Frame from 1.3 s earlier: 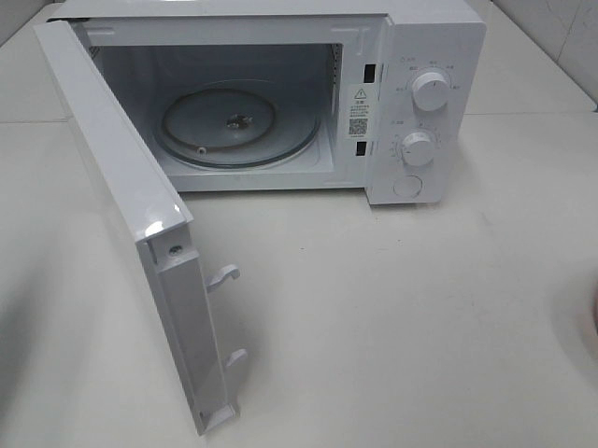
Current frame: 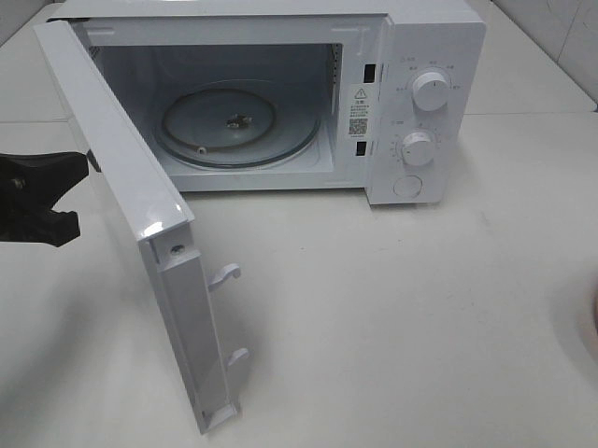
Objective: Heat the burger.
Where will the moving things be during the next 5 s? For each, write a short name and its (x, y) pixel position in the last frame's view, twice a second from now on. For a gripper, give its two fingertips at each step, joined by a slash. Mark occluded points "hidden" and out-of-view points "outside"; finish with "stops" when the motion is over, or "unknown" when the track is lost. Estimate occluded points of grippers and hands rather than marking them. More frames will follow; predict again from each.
white microwave door: (137, 217) (169, 187) (201, 157) (223, 128) (224, 117) stops
black robot gripper: (99, 170)/(94, 160) (144, 159)/(140, 149) (188, 148)/(185, 138) (236, 128)/(233, 119) (294, 110)/(291, 101) (327, 102)/(322, 94) (368, 129)/(362, 122) (379, 201)/(371, 190) (314, 216)/(313, 203) (159, 250)/(159, 237) outside

